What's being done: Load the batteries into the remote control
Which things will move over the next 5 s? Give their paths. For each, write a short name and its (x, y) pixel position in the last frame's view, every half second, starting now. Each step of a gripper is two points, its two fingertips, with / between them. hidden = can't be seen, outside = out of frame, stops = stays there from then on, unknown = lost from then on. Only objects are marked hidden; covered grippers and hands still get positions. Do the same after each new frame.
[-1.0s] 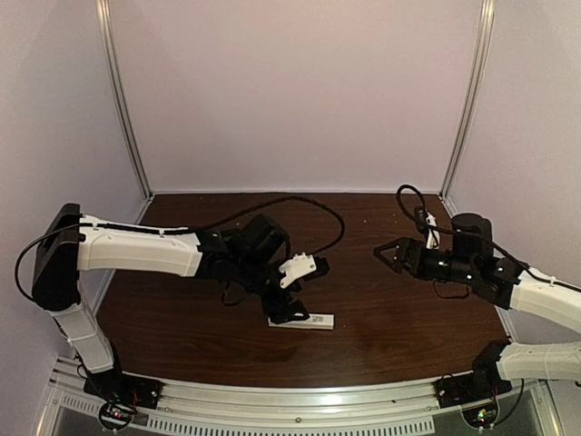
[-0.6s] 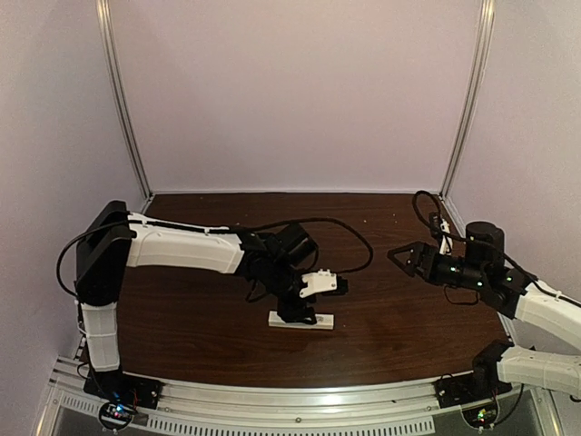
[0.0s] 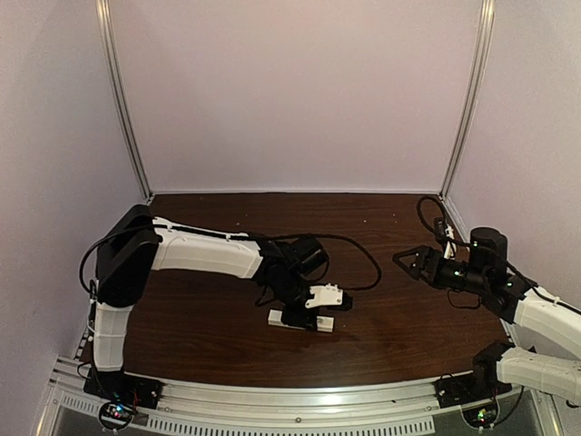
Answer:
white remote control: (300, 321) (300, 321) (305, 294) (313, 250) (320, 237) (321, 237) (322, 236) (322, 236) (327, 240) (326, 267) (327, 291)
robot's left gripper: (316, 318)/(315, 331) (316, 319)/(314, 332) (319, 313)/(318, 323) (329, 237)/(327, 249) (334, 225)/(331, 237) (335, 223)/(332, 234) (335, 223)/(333, 234) (336, 224)/(333, 234) (314, 215)/(313, 235) (229, 193)/(251, 196) (203, 229)/(228, 225)
robot's right gripper: (394, 257)/(410, 266) (396, 255)/(411, 264) (395, 255)/(410, 260) (406, 219)/(410, 213) (374, 220)/(370, 202) (339, 229)/(340, 210) (335, 222)/(336, 210) (333, 217)/(335, 208) (335, 220)/(338, 212) (315, 228)/(323, 222) (311, 283)/(319, 277)

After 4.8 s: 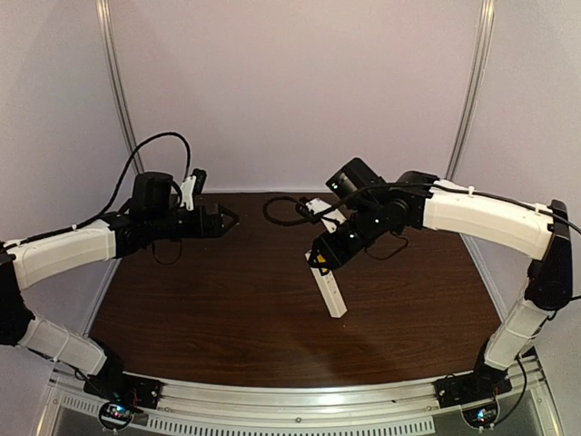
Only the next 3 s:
white remote control: (326, 283) (328, 300) (330, 317) stops
robot's left gripper: (213, 220)/(238, 218) (203, 232)/(227, 228) (205, 239)/(229, 234) (210, 245)/(232, 240) (210, 233)/(234, 228) (203, 215)/(228, 212) (201, 271)/(227, 270)
robot's right gripper: (311, 263)/(319, 257) (305, 293)/(313, 285) (308, 309)/(314, 302) (304, 317)/(317, 302) (284, 300)/(307, 278) (328, 231)/(353, 226) (345, 259)/(368, 257)

